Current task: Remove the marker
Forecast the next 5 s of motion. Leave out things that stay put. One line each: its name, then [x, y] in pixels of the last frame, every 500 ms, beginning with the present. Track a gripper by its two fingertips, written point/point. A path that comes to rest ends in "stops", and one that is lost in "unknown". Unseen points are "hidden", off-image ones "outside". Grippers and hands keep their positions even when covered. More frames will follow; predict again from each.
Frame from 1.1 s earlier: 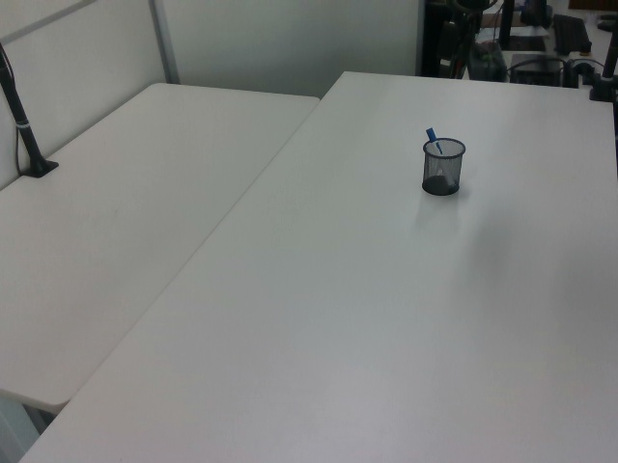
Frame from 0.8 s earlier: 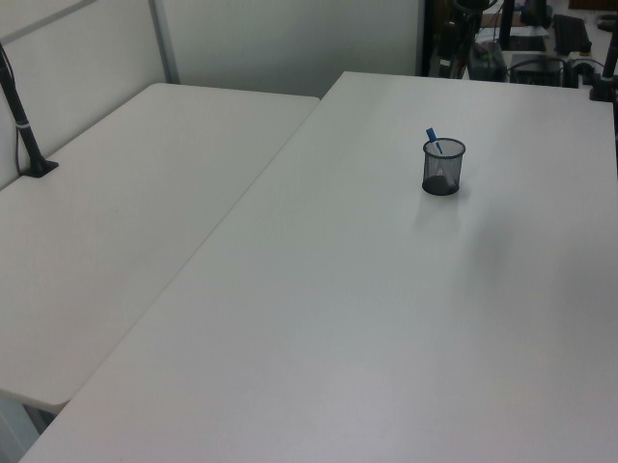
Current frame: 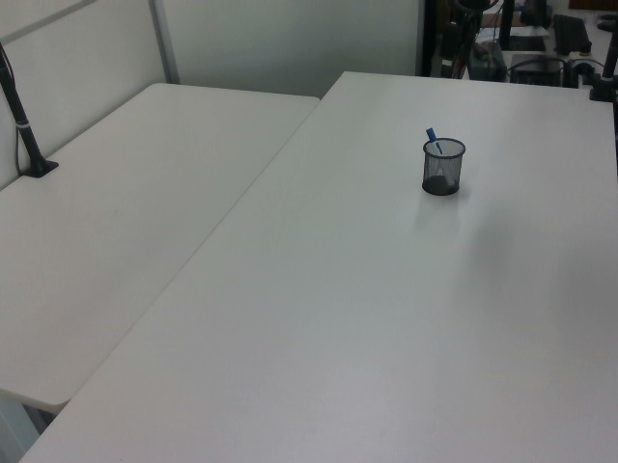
blue and white marker: [439, 157] [439, 157] [439, 157] [439, 157] [441, 156] [440, 149] [449, 101] [452, 114] [447, 175] [446, 217] [434, 226]
gripper: [461, 60]/[446, 76] [462, 67]/[451, 85] [452, 91]/[434, 109] [441, 122]/[423, 135] [428, 131]/[425, 133] [427, 124]/[423, 126] [436, 69]/[432, 71] [438, 66]/[434, 69] [419, 157]/[417, 161] [412, 204]/[410, 208] [398, 217]/[396, 222]

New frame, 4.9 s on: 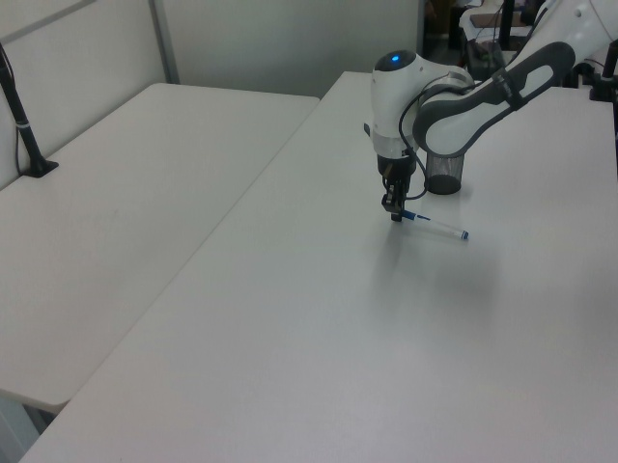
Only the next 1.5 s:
blue and white marker: [435, 225] [430, 231] [428, 234] [427, 235]
gripper: [399, 216]/[397, 220] [398, 199]/[386, 218] [410, 137]/[392, 161] [464, 74]/[441, 93]

